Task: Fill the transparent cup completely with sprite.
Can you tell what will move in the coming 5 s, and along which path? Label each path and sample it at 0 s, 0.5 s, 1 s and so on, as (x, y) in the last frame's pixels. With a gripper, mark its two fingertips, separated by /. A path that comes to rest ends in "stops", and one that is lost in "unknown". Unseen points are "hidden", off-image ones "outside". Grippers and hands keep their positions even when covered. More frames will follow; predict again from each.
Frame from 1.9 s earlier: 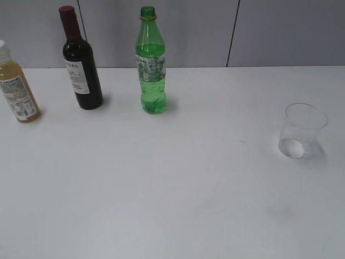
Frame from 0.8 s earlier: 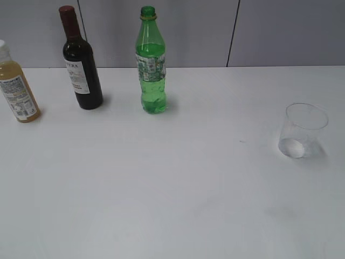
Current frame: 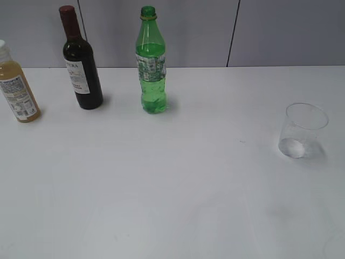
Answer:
transparent cup: (302, 131) (302, 131) (302, 131) (302, 131) (302, 131) (302, 131) (302, 131) (302, 130) (300, 129) (285, 128) (259, 127)
robot's right gripper: outside (340, 121)/outside (300, 148)/(330, 142) (299, 157)/(333, 153) (295, 172)/(328, 170) (287, 155)/(318, 154) (278, 146)/(308, 144) (274, 142)/(301, 139) (276, 142)/(298, 139) (268, 137)/(289, 132) (233, 149)/(246, 133)

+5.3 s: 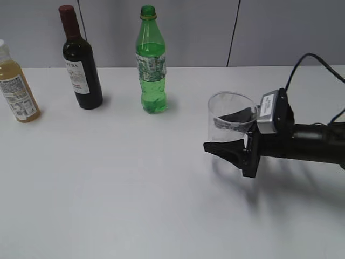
transparent cup: (231, 126) (176, 135) (151, 142) (152, 146) stops
robot's right gripper: (204, 147)/(210, 127) (152, 162)/(154, 141) (139, 168)/(141, 148) (142, 173)/(145, 153) (143, 175)/(147, 150) (174, 176)/(178, 151) (218, 136)/(230, 114) (276, 82)/(305, 76) (321, 87)/outside outside outside

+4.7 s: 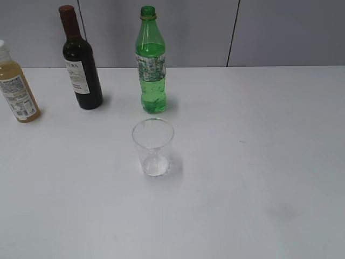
robot's left gripper: outside outside outside outside outside outside outside outside outside outside (18, 50)/(52, 56)

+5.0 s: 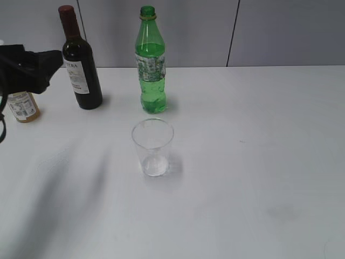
green Sprite bottle: (151, 62) (151, 62) (151, 62) (151, 62) (153, 60) (155, 59) (157, 60) (157, 60) (153, 58) (132, 58) (94, 67)
robot's left gripper: (24, 50)/(57, 56) (78, 52)/(104, 61) (104, 54)/(129, 64) (123, 61)/(145, 72) (136, 61)/(157, 71) (150, 60)/(170, 69) (153, 60)/(169, 67) (154, 60)/(167, 66) (152, 60)/(165, 66) (129, 57)/(144, 64) (87, 67)/(105, 73)

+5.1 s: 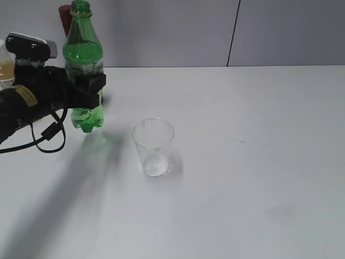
green Sprite bottle: (85, 69) (57, 80) (64, 85) (70, 91) (71, 93) (71, 95) (72, 96) (75, 99) (72, 99) (72, 98) (69, 94)
robot's left gripper: (77, 72)/(96, 78) (47, 83)/(69, 89) (54, 87)/(75, 98) (62, 88)/(80, 105) (60, 86)/(74, 105) (63, 83)/(74, 104) (66, 82)/(73, 104) (71, 84)/(76, 105) (67, 84)/(72, 105) (66, 82)/(71, 103) (65, 78)/(69, 99)

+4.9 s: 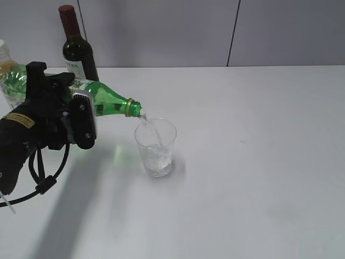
green Sprite bottle: (69, 94) (66, 90) (66, 89) (67, 88) (70, 87) (78, 87) (82, 76) (96, 60) (110, 43) (123, 33) (132, 49)
robot's left gripper: (65, 78)/(69, 99) (64, 74)/(67, 95) (64, 73)/(66, 94) (64, 72)/(67, 93) (65, 72)/(69, 93) (68, 74)/(80, 94) (69, 73)/(89, 87) (68, 61)/(88, 68) (96, 36)/(112, 42) (125, 40)/(139, 45) (138, 67)/(151, 72)

